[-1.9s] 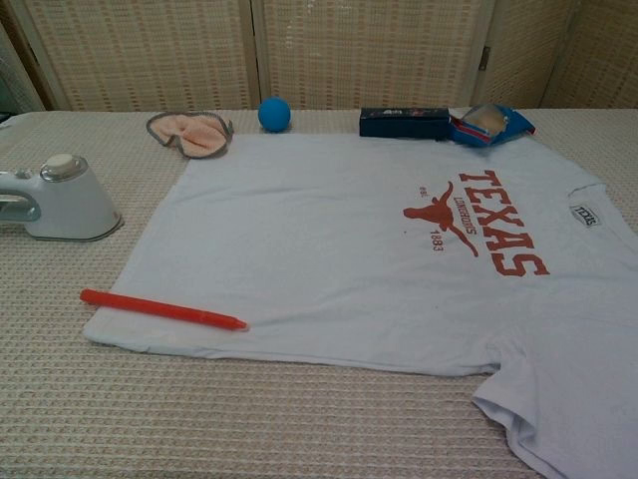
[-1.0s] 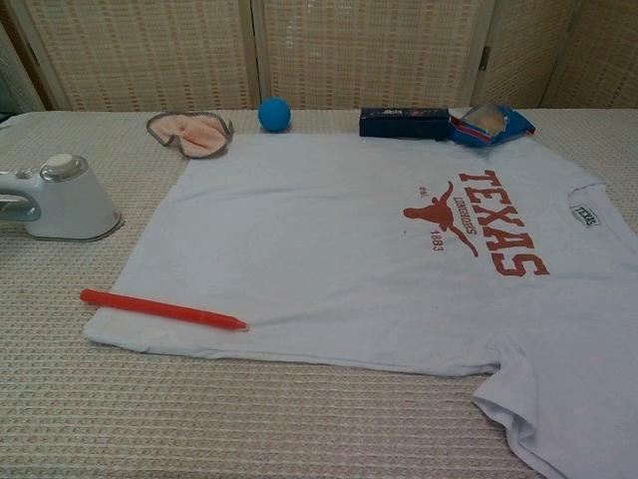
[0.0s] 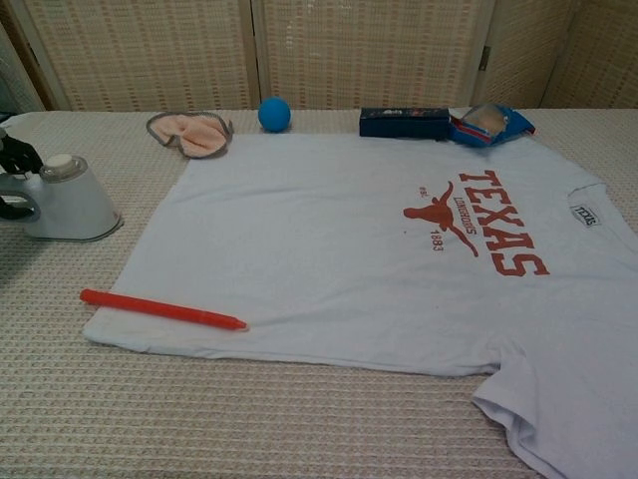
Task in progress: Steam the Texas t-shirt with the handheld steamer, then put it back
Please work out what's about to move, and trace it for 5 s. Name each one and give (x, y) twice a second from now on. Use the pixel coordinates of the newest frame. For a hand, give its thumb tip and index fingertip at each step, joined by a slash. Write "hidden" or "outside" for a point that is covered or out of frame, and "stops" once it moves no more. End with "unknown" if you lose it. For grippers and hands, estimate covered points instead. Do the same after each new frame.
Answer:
white handheld steamer: (60, 201) (60, 201) (67, 200) (88, 165) (174, 170) (261, 222) (271, 231) (203, 210) (138, 189) (224, 200) (277, 211)
left robot hand: (31, 212)/(39, 172) (25, 207)/(25, 177) (40, 210)/(45, 177) (61, 176)/(62, 138) (147, 178)/(154, 136) (233, 218)/(247, 181) (247, 227)/(260, 192) (182, 213)/(190, 178) (121, 197)/(125, 160) (201, 206)/(212, 167) (254, 210)/(263, 173)
right robot hand: outside outside outside outside (602, 303)/(527, 252) (584, 340)/(511, 290) (586, 347)/(514, 296) (584, 348)/(511, 298) (580, 349)/(507, 299) (586, 348)/(513, 298) (588, 349)/(514, 298)

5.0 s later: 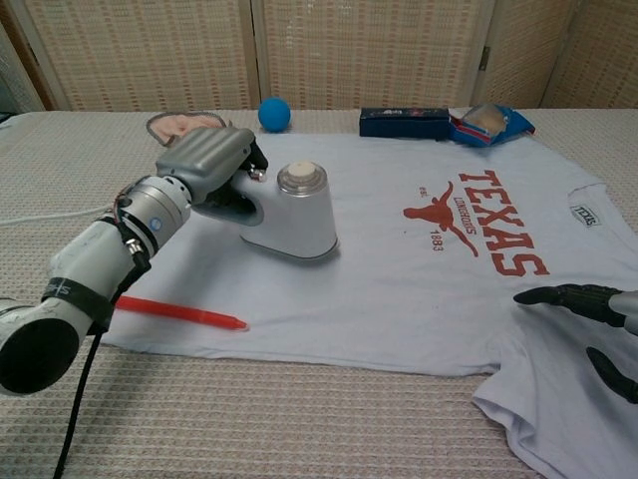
white handheld steamer: (277, 211) (259, 211) (275, 262) (256, 240) (205, 202) (178, 204) (205, 253) (194, 232) (119, 187) (66, 190) (46, 185)
red marker pen: (163, 310) (163, 310) (163, 310) (163, 310) (163, 310) (163, 310) (163, 311) (156, 321) (153, 325) stops
left robot hand: (254, 210)/(263, 173) (239, 213)/(246, 178) (247, 256)/(265, 220) (230, 236)/(247, 199) (185, 206)/(193, 170) (158, 211)/(164, 176) (178, 253)/(196, 216) (166, 235)/(184, 193) (95, 198)/(102, 159) (43, 201)/(39, 165) (19, 195)/(13, 156)
right robot hand: (588, 349)/(514, 298) (585, 350)/(512, 300) (587, 351)/(513, 300) (588, 351)/(513, 299) (587, 351)/(512, 299) (582, 350)/(508, 298) (581, 350)/(506, 298) (606, 320)/(527, 266) (633, 262)/(590, 200) (636, 245)/(611, 181) (636, 239)/(621, 174)

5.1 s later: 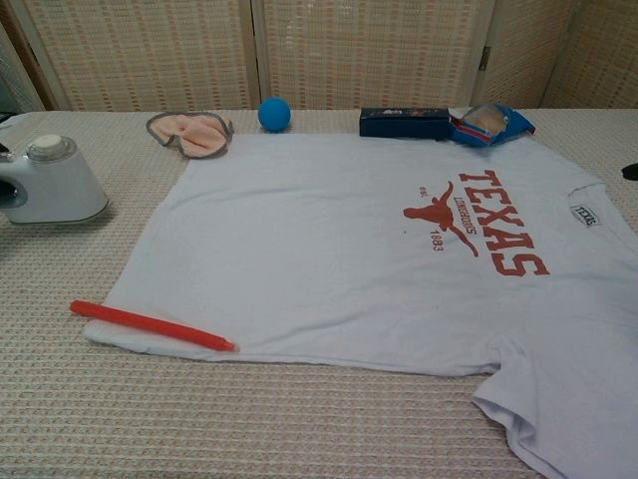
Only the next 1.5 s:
white handheld steamer: (43, 183) (75, 201) (58, 203) (58, 203)
left robot hand: (15, 193)/(9, 154) (48, 198)/(24, 132) outside outside

